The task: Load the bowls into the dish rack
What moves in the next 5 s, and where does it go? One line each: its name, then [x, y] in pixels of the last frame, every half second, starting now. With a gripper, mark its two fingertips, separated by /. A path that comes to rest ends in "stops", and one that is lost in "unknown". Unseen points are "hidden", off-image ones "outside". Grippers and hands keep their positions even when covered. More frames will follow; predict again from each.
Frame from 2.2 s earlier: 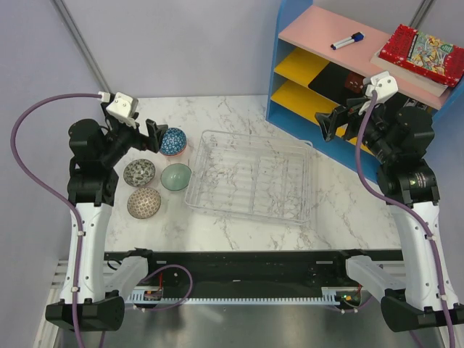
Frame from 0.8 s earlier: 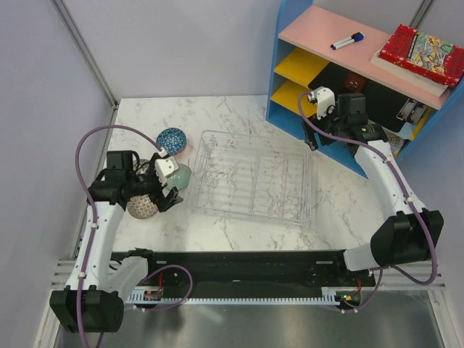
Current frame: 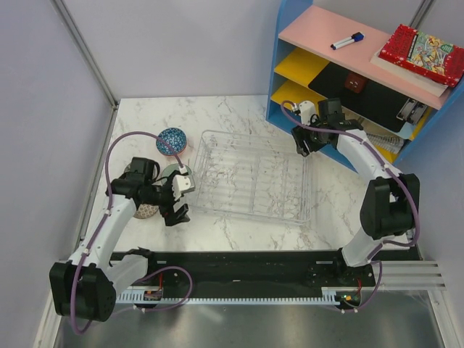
clear wire dish rack: [251, 177] [252, 175] [254, 174] [254, 173] [255, 172] [257, 172] [256, 166] [254, 161] stops
robot's left gripper: [183, 196]/[189, 219] [184, 192]/[190, 215] [186, 192]/[192, 214] [187, 189]/[194, 211] [187, 183]/[197, 202] [181, 170]/[194, 188] [184, 161]/[198, 178] [194, 156]/[207, 174] [193, 148]/[206, 166] [193, 141]/[207, 159] [189, 145]/[204, 162]
robot's right gripper: [298, 151]/[310, 143] [296, 145]/[308, 136] [294, 133]/[307, 120] [292, 144]/[304, 132] [298, 151]/[308, 143] [305, 166]/[316, 158] [303, 181]/[317, 169] [297, 186]/[310, 173] [295, 192]/[309, 179] [292, 202]/[304, 188] [290, 204]/[303, 188]

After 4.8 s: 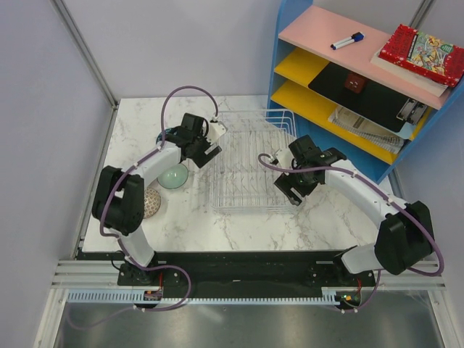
robot's left gripper: [191, 142]/[205, 159] [189, 149]/[204, 167] [171, 149]/[189, 164] [178, 154]/[195, 171] [179, 154]/[196, 170] [178, 154]/[196, 170] [179, 155]/[196, 170] [179, 155]/[196, 171] [159, 151]/[180, 161] [151, 151]/[173, 159] [133, 150]/[156, 154]
robot's right gripper: [291, 203]/[303, 188] [289, 197]/[303, 180] [288, 169]/[306, 148] [286, 165]/[305, 147] [287, 163]/[306, 146] [292, 159]/[313, 144] [291, 163]/[312, 149] [291, 164]/[311, 150] [291, 165]/[311, 150] [285, 164]/[305, 148] [284, 165]/[304, 149]

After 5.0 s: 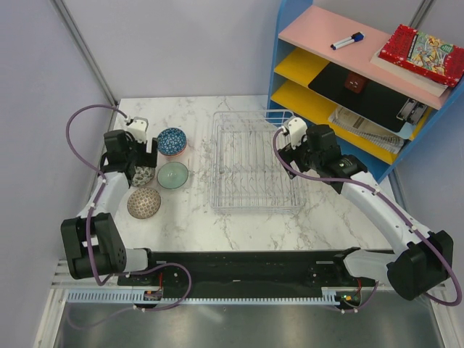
pink bowl with dark floral interior: [139, 173] [139, 173] [139, 173] [142, 167] [144, 163] [139, 153] [181, 154] [207, 155] hidden hidden [220, 164]
robot's left gripper: [132, 149]/[156, 153] [121, 157]/[144, 158] [123, 163]/[139, 163] [130, 165]/[132, 165] [132, 161]/[132, 161] [126, 150]/[126, 150] [169, 143]/[169, 143] [206, 147]/[206, 147] [215, 153]/[215, 153] stops
robot's right gripper: [284, 165]/[304, 149] [284, 165]/[304, 149] [285, 164]/[305, 148] [285, 164]/[305, 148] [284, 165]/[303, 148] [271, 163]/[288, 142] [239, 176]/[247, 147] [222, 185]/[225, 160] [217, 191]/[218, 168] [216, 190]/[215, 178] [217, 184]/[217, 184]

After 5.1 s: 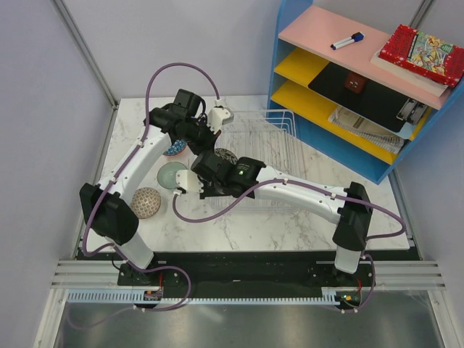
pink bowl with dark floral interior: [220, 164] [217, 169] [220, 171] [228, 150] [219, 160] [227, 161] stops
robot's left gripper: [214, 155]/[214, 155] [214, 149]/[222, 161] [181, 114]/[201, 129] [147, 144]/[168, 152] [140, 156]/[161, 162] stops
robot's right gripper: [217, 184]/[217, 184] [216, 188]/[216, 188] [219, 188]/[219, 188] [223, 162]/[223, 162] [221, 160]/[221, 160] [231, 161]/[231, 161] [231, 159]/[231, 159] [232, 159]/[232, 159] [234, 158]/[234, 158] [233, 157]/[233, 157] [229, 159]/[229, 159]

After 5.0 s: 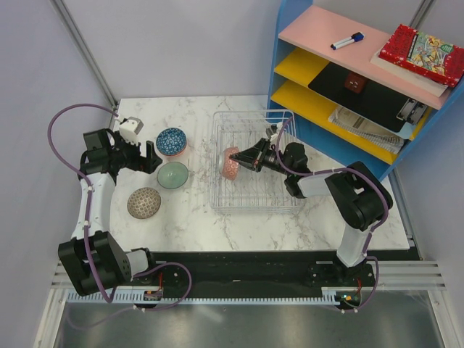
clear wire dish rack: [256, 161] [256, 161] [256, 161] [255, 160] [254, 159] [253, 158] [250, 156] [247, 155] stops
robot's left gripper: [141, 153]/[161, 160] [140, 152]/[161, 159] [140, 152]/[161, 159] [140, 152]/[161, 159] [140, 152]/[161, 159] [140, 152]/[160, 159] [140, 152]/[160, 159] [140, 152]/[160, 159] [139, 152]/[160, 160] [138, 162]/[159, 169] [139, 156]/[158, 162]
robot's right gripper: [230, 158]/[230, 158] [229, 160]/[229, 160] [231, 161]/[231, 161] [231, 162]/[231, 162] [230, 164]/[230, 164] [230, 163]/[230, 163] [231, 163]/[231, 163] [233, 164]/[236, 167] [236, 159]/[244, 164] [241, 150]/[251, 153] [241, 141]/[251, 143]

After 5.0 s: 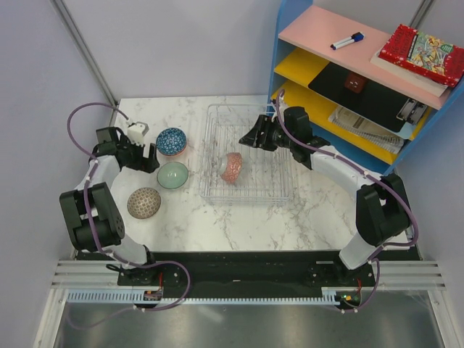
blue patterned bowl: [171, 141] [171, 141] [171, 141] [171, 141] [171, 141] [172, 140] [172, 139] [169, 131] [177, 139] [189, 153] [193, 159]
robot's left gripper: [139, 158]/[158, 164] [147, 132]/[165, 139] [159, 117]/[173, 126] [162, 124]/[175, 134] [166, 130]/[172, 135] [167, 131]/[168, 132] [164, 130]/[165, 130] [161, 122]/[161, 123] [170, 128]/[171, 128] [190, 142]/[190, 143] [195, 152]/[195, 152]
robot's right gripper: [241, 141]/[251, 143] [242, 141]/[252, 143] [243, 140]/[253, 141] [244, 138]/[254, 140] [246, 137]/[256, 139] [246, 138]/[255, 140] [246, 137]/[255, 139] [246, 134]/[256, 135] [231, 134]/[240, 128] [203, 179]/[206, 167] [201, 189]/[201, 177]

